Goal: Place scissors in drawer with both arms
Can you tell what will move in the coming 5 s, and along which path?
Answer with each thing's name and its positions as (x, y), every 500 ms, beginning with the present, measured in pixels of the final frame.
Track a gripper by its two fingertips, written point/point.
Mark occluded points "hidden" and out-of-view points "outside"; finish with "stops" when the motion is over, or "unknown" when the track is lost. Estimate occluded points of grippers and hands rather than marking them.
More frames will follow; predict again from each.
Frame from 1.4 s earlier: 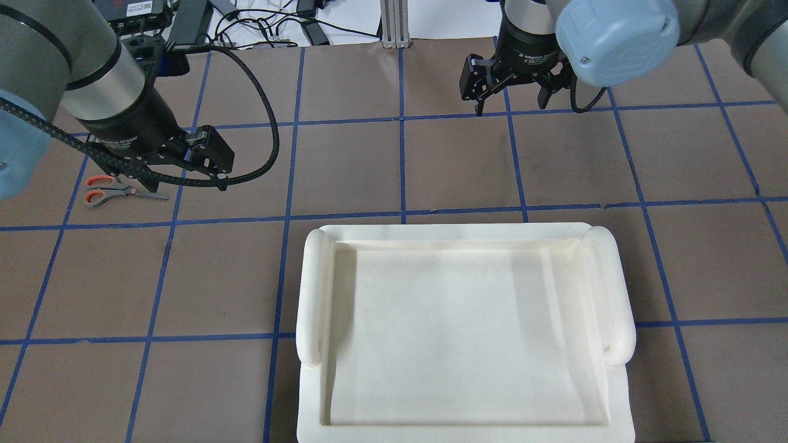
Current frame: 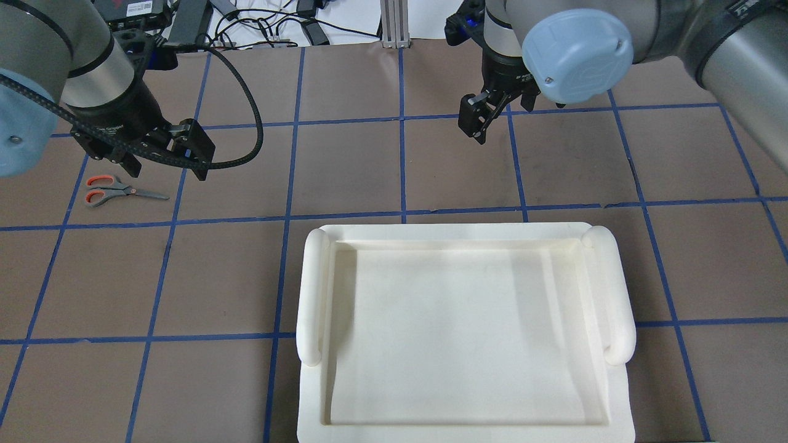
robot's left gripper: (143, 174)/(203, 176) (107, 154)/(156, 169) (102, 152)/(131, 180) (106, 161)/(114, 195) (118, 164)/(113, 200) (128, 162)/(117, 197) (136, 168)/(122, 202) (133, 175)/(118, 207) (136, 181)/(122, 210) (131, 190)/(122, 207) (128, 187)/(122, 198)
robot's right gripper: (481, 140)/(524, 111) (460, 162)/(495, 127) (448, 187)/(480, 151) (442, 198)/(465, 159) (450, 204)/(460, 163) (453, 221)/(453, 180) (445, 227)/(442, 187) (440, 236)/(439, 197) (440, 241)/(441, 202) (441, 245)/(441, 207) (443, 250)/(442, 212)

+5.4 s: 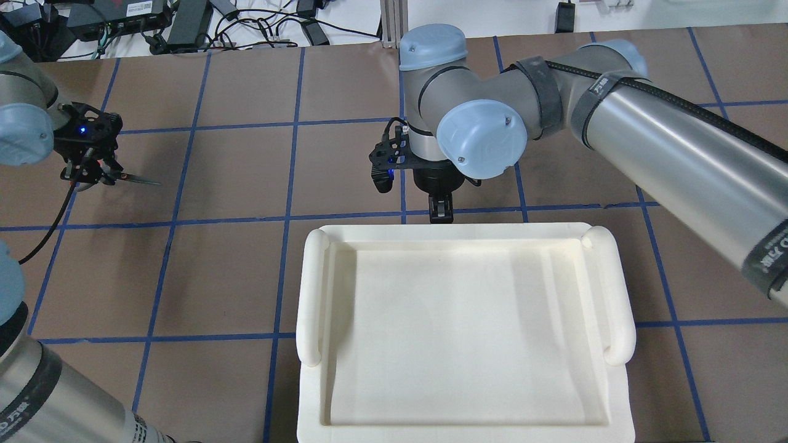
wooden drawer with white handle: hidden hidden hidden hidden hidden hidden hidden (435, 243) (438, 227) (442, 211) (441, 207)
robot's left gripper: (122, 174)/(116, 186) (114, 157)/(107, 169) (116, 159)/(109, 171) stops
robot's right gripper: (444, 252)/(443, 214) (445, 256)/(443, 218) (444, 253)/(441, 215) (442, 247)/(438, 209) (440, 242)/(434, 204) (437, 235)/(431, 197) (437, 223)/(431, 185) (429, 198)/(424, 160) (431, 179)/(427, 142) (437, 166)/(432, 128) (435, 160)/(430, 123)

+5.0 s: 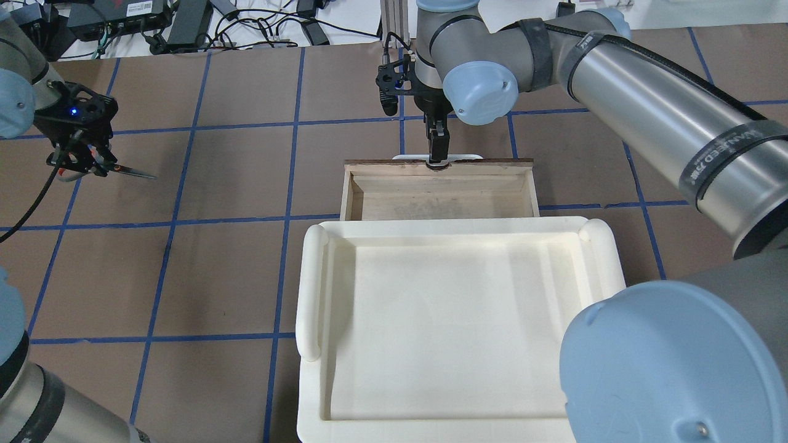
orange-handled scissors: (100, 167) (108, 160) (125, 152) (160, 143) (207, 137) (269, 140) (323, 161) (356, 177) (383, 192) (402, 203) (403, 207)
robot's left gripper: (115, 164)/(107, 176) (119, 159)/(111, 171) (137, 150)/(128, 162) (172, 142)/(163, 153) (219, 133)/(211, 145) (276, 135)/(267, 149) (329, 154)/(320, 168) (368, 172)/(360, 187) (395, 188)/(388, 203) (411, 196)/(405, 211) (417, 180)/(403, 218)
robot's right gripper: (435, 160)/(430, 123) (434, 158)/(429, 121) (434, 155)/(429, 117) (442, 146)/(438, 106) (459, 128)/(469, 84) (496, 110)/(531, 73) (513, 118)/(566, 89) (555, 126)/(613, 105) (561, 119)/(625, 106) (567, 111)/(635, 102) (574, 107)/(643, 97)

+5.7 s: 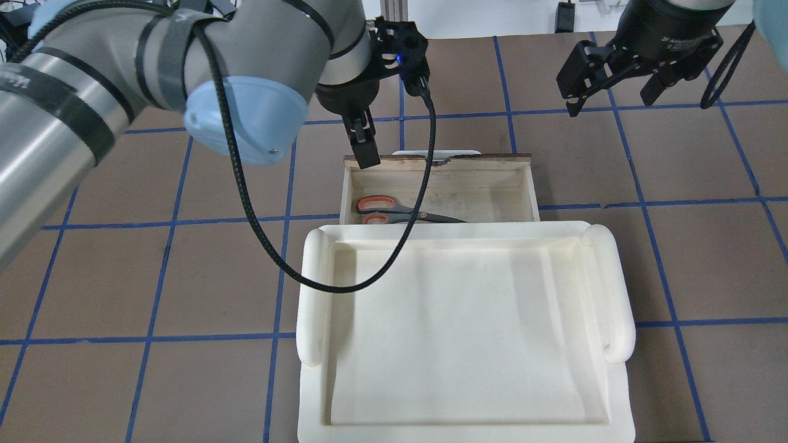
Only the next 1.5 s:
robot's left gripper: (352, 109)/(368, 155) (249, 87)/(303, 110) (187, 103)/(248, 105) (167, 122)/(228, 117)
robot's right gripper: (572, 113)/(641, 103) (571, 133)/(642, 123) (577, 153)/(646, 142) (587, 140)/(661, 128)

